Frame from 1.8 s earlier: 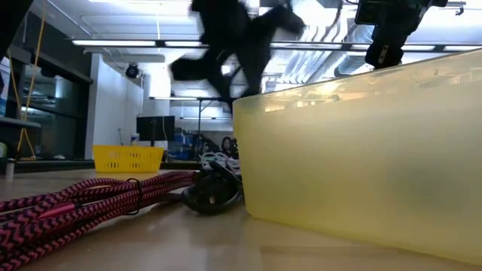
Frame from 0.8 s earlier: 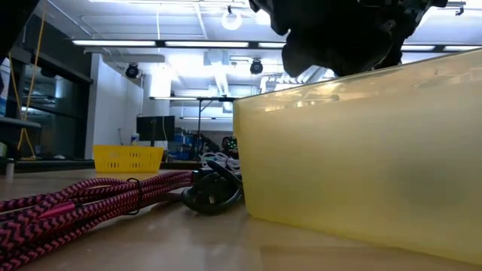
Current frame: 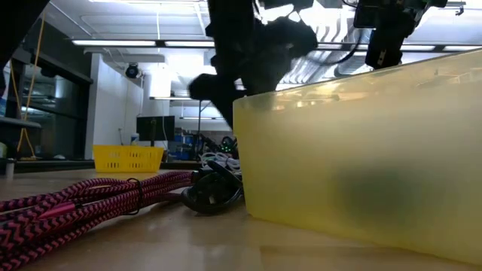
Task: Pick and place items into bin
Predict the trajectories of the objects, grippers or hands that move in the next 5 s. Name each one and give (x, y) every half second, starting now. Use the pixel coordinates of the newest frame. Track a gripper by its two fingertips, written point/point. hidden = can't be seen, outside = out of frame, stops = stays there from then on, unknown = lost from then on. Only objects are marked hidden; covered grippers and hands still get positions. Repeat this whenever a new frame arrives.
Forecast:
coiled black cable: hidden hidden hidden hidden hidden hidden (230, 115) (196, 100) (161, 95) (131, 108) (123, 125)
robot's left gripper: (242, 139)/(263, 133) (250, 143)/(274, 135) (238, 160)/(269, 153) (249, 158)/(267, 154) (245, 171)/(272, 166) (253, 175)/(261, 174) (237, 140)/(237, 140) (183, 97)/(183, 97) (170, 93)/(170, 93) (138, 106)/(138, 106) (136, 124)/(136, 124)
robot's right gripper: (369, 48)/(369, 48) (368, 47)/(368, 47) (368, 48)/(368, 48) (368, 48)/(368, 48) (368, 48)/(368, 48) (368, 48)/(368, 48) (368, 48)/(368, 48) (367, 48)/(367, 48) (365, 48)/(365, 48) (359, 48)/(359, 48) (352, 46)/(352, 46)

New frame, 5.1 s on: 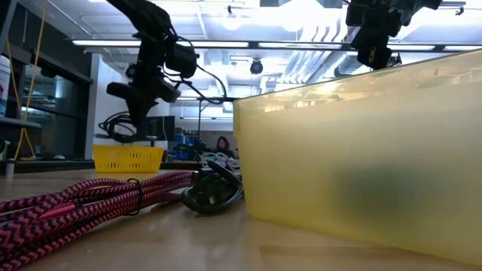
coiled black cable: (123, 128) (125, 156) (125, 162) (125, 163) (125, 163) (125, 163) (125, 163) (125, 163) hidden hidden hidden
pink and black braided cable: (75, 210) (75, 210) (75, 210) (75, 210) (75, 210) (75, 210) (75, 210) (75, 210) (75, 210) (75, 200) (87, 154)
robot's left gripper: (135, 127)/(135, 127) (138, 131)/(135, 132) (136, 115)/(135, 119) (184, 83)/(186, 81) (165, 84)/(172, 79) (109, 121)/(150, 104) (110, 124)/(165, 100) (118, 178)/(179, 170) (143, 181)/(203, 173) (140, 199)/(170, 201) (145, 171)/(145, 171)

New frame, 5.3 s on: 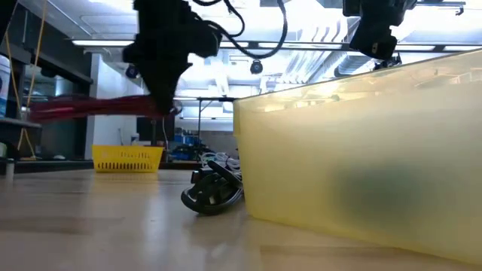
pink and black braided cable: (102, 108) (151, 88) (152, 102) (153, 115) (141, 128) (142, 136) (143, 144) (143, 149) stops
robot's left gripper: (166, 116)/(166, 116) (184, 87)/(184, 87) (185, 91)/(185, 91) (176, 104)/(176, 104) (164, 117)/(164, 117) (157, 131)/(157, 131) (154, 134)/(156, 135) (154, 131)/(158, 135) (185, 117)/(194, 109) (202, 97)/(215, 81) (224, 123)/(243, 105)
robot's right gripper: (352, 47)/(352, 47) (350, 49)/(350, 49) (342, 47)/(342, 47) (333, 44)/(333, 44) (328, 41)/(328, 41) (328, 43)/(328, 43) (328, 43)/(328, 43) (328, 43)/(328, 43) (328, 43)/(328, 43) (328, 41)/(328, 41) (333, 41)/(333, 41)

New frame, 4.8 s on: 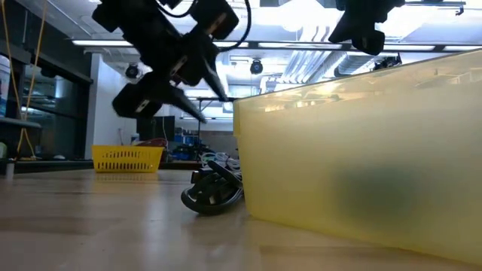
black power cord with plug: (215, 190) (215, 190) (212, 189) (206, 188) (200, 188) (186, 153) (171, 111) (156, 96) (143, 125) (134, 140) (134, 142)
robot's left gripper: (209, 120)/(226, 103) (242, 133)/(264, 120) (246, 166)/(270, 155) (249, 180)/(273, 170) (257, 186)/(259, 185) (237, 151)/(237, 151) (210, 90)/(210, 91) (192, 80)/(192, 81) (169, 117)/(169, 117) (160, 126)/(160, 126) (160, 128)/(160, 129)
robot's right gripper: (331, 41)/(331, 41) (340, 39)/(340, 40) (353, 43)/(353, 43) (352, 43)/(352, 43) (352, 43)/(352, 43) (351, 44)/(351, 44) (349, 47)/(349, 47) (335, 40)/(335, 40) (330, 39)/(330, 39) stops

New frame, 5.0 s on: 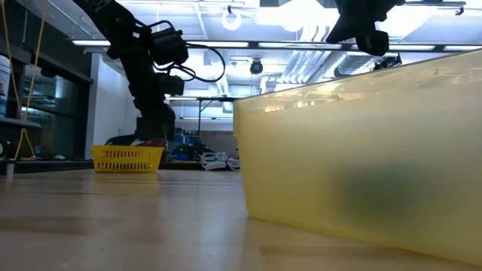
coiled black cable: (125, 163) (120, 163) (116, 163) stops
yellow slotted basket: (127, 159) (122, 159) (119, 158) stops
robot's left gripper: (160, 128)/(160, 129) (150, 136)/(150, 136) (150, 136)/(153, 140) (159, 128)/(164, 134) (216, 92)/(219, 87) (202, 88)/(201, 82) (183, 91)/(181, 83) (179, 76)/(177, 66) (175, 75)/(175, 63) (175, 76)/(176, 64) (177, 77)/(179, 66)
robot's right gripper: (329, 42)/(329, 42) (329, 42)/(329, 42) (329, 42)/(329, 42) (329, 42)/(329, 42) (330, 43)/(330, 43) (331, 97)/(333, 100) (333, 135)/(339, 141) (333, 159)/(338, 161) (334, 188)/(337, 188) (307, 194)/(308, 194) (308, 174)/(308, 174)

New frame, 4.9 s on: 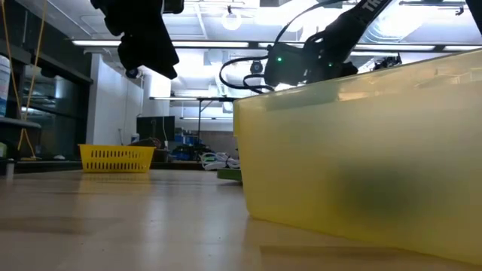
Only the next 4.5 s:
flat green item: (239, 175) hidden hidden hidden hidden (250, 173) hidden hidden hidden hidden
robot's right gripper: (303, 182)/(303, 182) (317, 147)/(317, 147) (320, 119)/(320, 119) (322, 131)/(324, 137) (323, 177)/(326, 180) (323, 185)/(323, 186) (330, 132)/(330, 132) (356, 118)/(356, 118) (357, 118)/(357, 118) (348, 115)/(348, 115)

